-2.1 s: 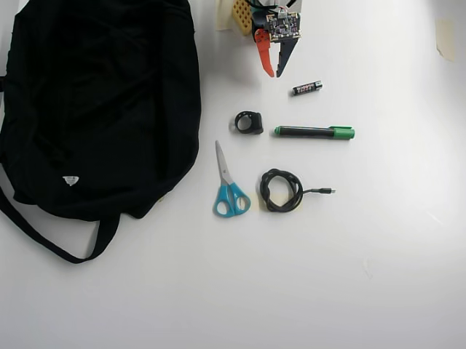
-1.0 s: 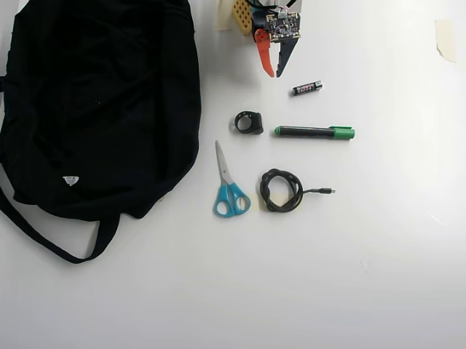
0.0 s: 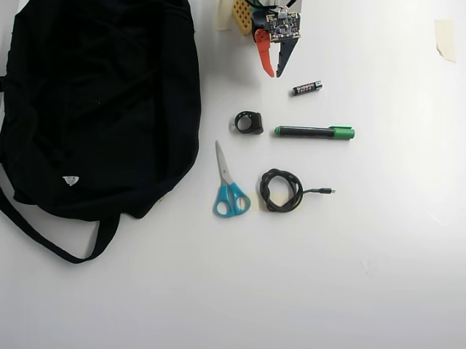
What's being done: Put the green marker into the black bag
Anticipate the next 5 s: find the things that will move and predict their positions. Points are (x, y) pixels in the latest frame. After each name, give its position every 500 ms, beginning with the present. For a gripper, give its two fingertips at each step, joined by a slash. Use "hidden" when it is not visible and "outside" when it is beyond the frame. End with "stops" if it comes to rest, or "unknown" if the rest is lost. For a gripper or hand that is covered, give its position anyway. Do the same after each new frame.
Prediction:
gripper: (278, 77)/(278, 77) (279, 80)/(279, 80) (288, 95)/(288, 95) (300, 105)/(300, 105) (299, 138)/(299, 138) (298, 173)/(298, 173) (302, 181)/(302, 181) (305, 183)/(305, 183) (300, 179)/(300, 179) (312, 148)/(312, 148) (302, 122)/(302, 122)

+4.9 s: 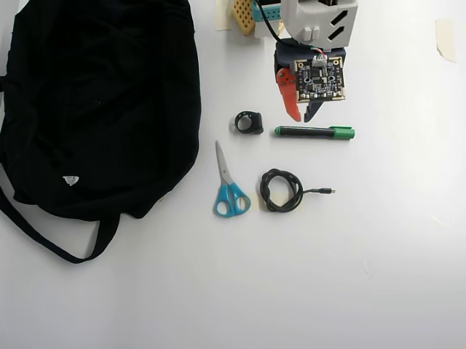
gripper: (304, 126)/(304, 126) (299, 114)/(299, 114) (299, 113)/(299, 113) (297, 106)/(297, 106) (308, 101)/(308, 101) (314, 99)/(314, 99) (314, 96)/(314, 96) (321, 105)/(321, 105) (317, 114)/(317, 124) (314, 118)/(313, 143) (312, 116)/(311, 143)

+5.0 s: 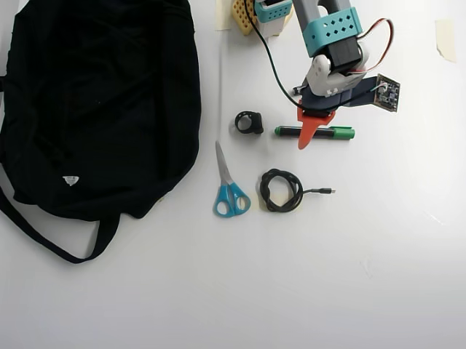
gripper: (312, 116)/(311, 143) (310, 115)/(310, 142) (311, 121)/(311, 148) (310, 121)/(309, 147) (309, 120)/(308, 146) (309, 122)/(309, 148) (309, 125)/(309, 150) (308, 123)/(308, 149) (308, 123)/(308, 149) (308, 126)/(308, 149) (309, 128)/(309, 147)

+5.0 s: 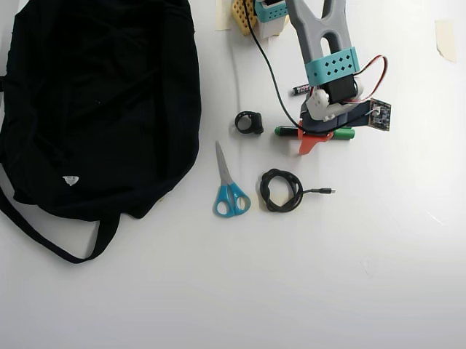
green marker: (315, 132) (314, 133) (314, 134) (314, 135) (315, 132) (316, 129) (316, 131) (316, 135) (312, 139) (300, 132) (263, 109)
gripper: (309, 128)/(309, 147) (308, 134)/(308, 150) (306, 134)/(306, 144) (306, 134)/(306, 139) (307, 133)/(307, 138) (308, 127)/(308, 132) (314, 126)/(314, 131) (312, 131)/(311, 136) (304, 133)/(301, 138) (297, 128)/(293, 132) (266, 109)/(260, 111)

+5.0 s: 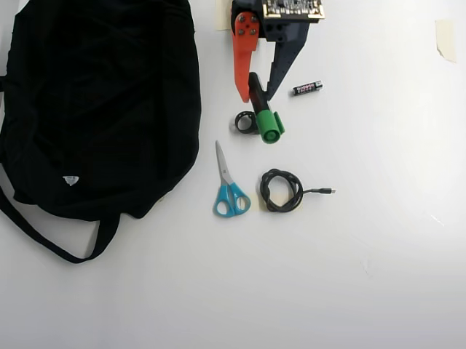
green marker: (263, 109) (228, 92) (141, 57) (84, 32) (99, 36) (114, 79) stops
gripper: (266, 109)/(260, 111) (246, 97)/(239, 98) (173, 74)/(166, 72) (112, 54)/(106, 51) (104, 47)/(100, 43) (110, 52)/(103, 44) (123, 55)/(123, 55) (225, 61)/(224, 61) (256, 67)/(256, 67) (267, 70)/(267, 70) (274, 75)/(274, 75)

